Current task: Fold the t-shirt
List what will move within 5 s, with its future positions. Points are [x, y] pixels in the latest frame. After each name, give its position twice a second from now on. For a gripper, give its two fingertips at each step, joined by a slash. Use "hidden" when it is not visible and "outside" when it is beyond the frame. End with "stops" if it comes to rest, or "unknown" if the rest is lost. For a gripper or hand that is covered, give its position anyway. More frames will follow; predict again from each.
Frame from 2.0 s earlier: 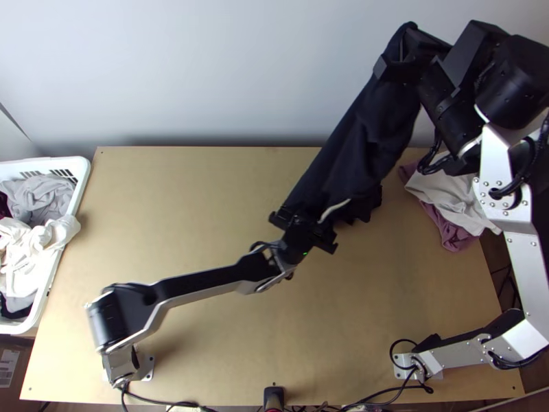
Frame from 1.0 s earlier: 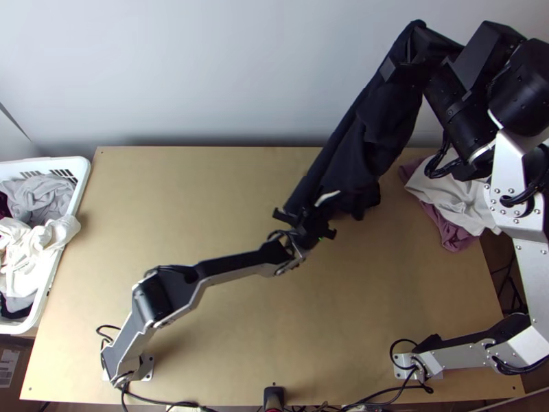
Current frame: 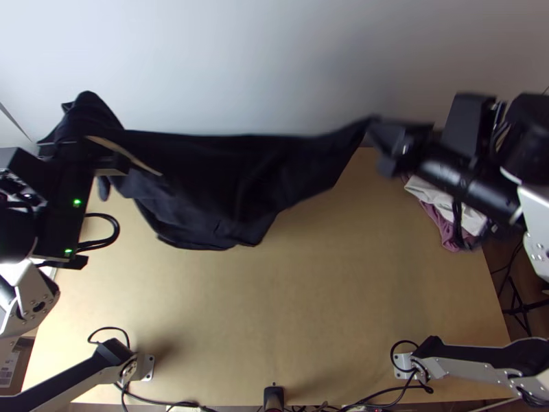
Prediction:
black t-shirt: [214, 176] [224, 219] [264, 242] [274, 252] [289, 241] [295, 230] [300, 213] [302, 205] [300, 204] [297, 204] [290, 201]
robot's left gripper: [92, 93]/[92, 93] [142, 82]/[142, 82] [269, 108]/[269, 108] [282, 137]/[311, 146] [239, 164]/[273, 177] [262, 225]/[289, 249] [302, 253]/[327, 277] [304, 249]/[333, 267] [294, 228]/[322, 237] [308, 220]/[318, 222] [298, 216]/[299, 216]
robot's right gripper: [360, 119]/[360, 119] [322, 243]/[322, 243] [303, 257]/[303, 257] [315, 221]/[315, 221] [336, 179]/[336, 178] [339, 155]/[339, 155] [343, 124]/[343, 124] [337, 112]/[337, 112] [332, 113]/[332, 113] [325, 120]/[325, 120] [326, 123]/[326, 123]

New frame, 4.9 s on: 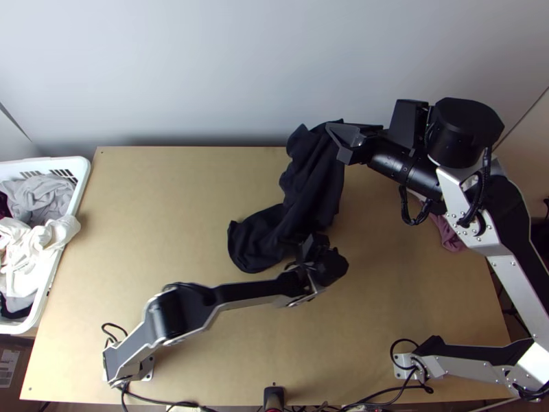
black t-shirt: [295, 204] [275, 192] [242, 177] [226, 198] [238, 237] [250, 250] [257, 257] stops
robot's left gripper: [305, 217]/[305, 217] [245, 202]/[245, 202] [142, 171]/[142, 171] [143, 179]/[143, 179] [189, 225]/[191, 226] [182, 214]/[205, 227] [196, 260]/[214, 281] [214, 277]/[233, 288] [227, 272]/[246, 276] [234, 268]/[253, 269] [222, 268]/[243, 270]
robot's right gripper: [324, 123]/[324, 123] [336, 115]/[336, 115] [363, 102]/[363, 102] [332, 145]/[332, 145] [332, 203]/[332, 203] [314, 193]/[314, 193] [307, 185]/[307, 185] [308, 181]/[308, 181] [311, 177]/[311, 177] stops

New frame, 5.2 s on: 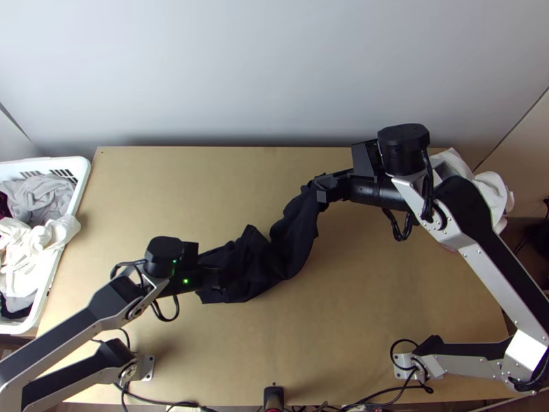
black t-shirt: [259, 255] [259, 255] [259, 255] [259, 255] [259, 255] [259, 254] [259, 254] [258, 248] [279, 198] [300, 164] [299, 209]
robot's left gripper: [225, 271]/[246, 274] [239, 280]/[259, 286] [236, 278]/[257, 285] [236, 274]/[257, 281] [241, 271]/[263, 277] [234, 268]/[255, 273] [249, 265]/[249, 265] [243, 240]/[243, 240] [192, 176]/[192, 176] [131, 146]/[131, 146] [48, 203]/[48, 203]
robot's right gripper: [314, 179]/[314, 179] [314, 179]/[314, 179] [315, 179]/[315, 179] [315, 179]/[315, 179] [316, 179]/[316, 179] [316, 177]/[316, 177] [314, 176]/[314, 176] [314, 175]/[314, 175] [374, 115]/[374, 115] [487, 55]/[487, 55] outside

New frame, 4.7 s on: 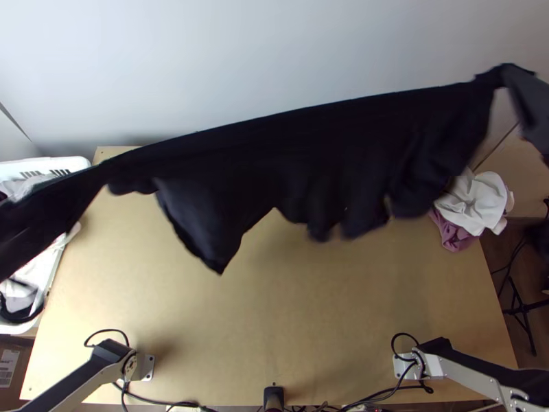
black t-shirt: [305, 161] [296, 240] [276, 240] [274, 233] [271, 225] [274, 214] [275, 215] [276, 222] [276, 230] stops
robot's left gripper: [103, 158]/[103, 158] [18, 232]/[18, 232] [126, 193]/[126, 193] [170, 180]/[170, 180] [182, 152]/[182, 152] [196, 144]/[196, 144] [197, 165]/[197, 165] [192, 188]/[192, 188] [196, 211]/[196, 211] [194, 219]/[207, 217] [176, 224]/[193, 224]
robot's right gripper: [517, 60]/[517, 60] outside [435, 119]/[435, 119] [349, 149]/[349, 149] [341, 122]/[341, 122] [338, 110]/[338, 110] [341, 135]/[341, 135] [340, 174]/[340, 174] [334, 212]/[334, 212] [325, 221]/[344, 218] [339, 233]/[366, 228]

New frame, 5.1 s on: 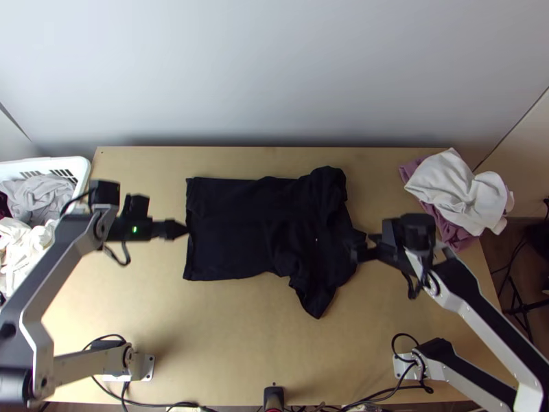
black t-shirt: [276, 231] [276, 231] [276, 231] [276, 231] [278, 231] [277, 223] [275, 212] [277, 206] stops
robot's left gripper: [173, 233]/[190, 233] [171, 271]/[189, 272] [174, 268]/[192, 267] [182, 266]/[200, 266] [202, 274]/[204, 274] [194, 266]/[194, 266] [176, 219]/[176, 219] [177, 193]/[177, 193] [179, 205]/[179, 205] [171, 215]/[175, 212] [156, 218]/[169, 207]
robot's right gripper: [342, 241]/[369, 237] [347, 272]/[373, 270] [327, 300]/[350, 295] [310, 302]/[331, 296] [313, 291]/[316, 290] [323, 268]/[323, 268] [338, 212]/[338, 212] [342, 177]/[342, 177] [344, 181]/[344, 181] [347, 186]/[353, 188] [365, 172]/[388, 180]

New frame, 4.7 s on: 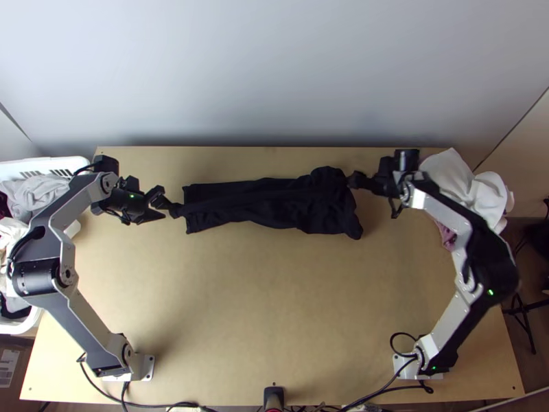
black t-shirt: [276, 203] [276, 203] [276, 203] [276, 203] [276, 203] [274, 203] [260, 203] [239, 210] [243, 211] [254, 209] [264, 208]
robot's left gripper: [163, 217]/[174, 208] [150, 219]/[162, 208] [170, 215]/[179, 203] [188, 212]/[197, 200] [177, 212]/[186, 200] [198, 210]/[203, 205] [185, 198]/[186, 197] [149, 216]/[150, 215] [172, 205]/[173, 205] [209, 198]/[210, 197] [253, 195]/[254, 195]
robot's right gripper: [347, 179]/[366, 184] [376, 171]/[400, 177] [379, 161]/[405, 169] [386, 147]/[411, 157] [383, 146]/[409, 156] [385, 147]/[411, 156] [380, 155]/[406, 164] [372, 158]/[397, 166] [369, 169]/[394, 177] [368, 183]/[392, 190] [369, 202]/[392, 208]

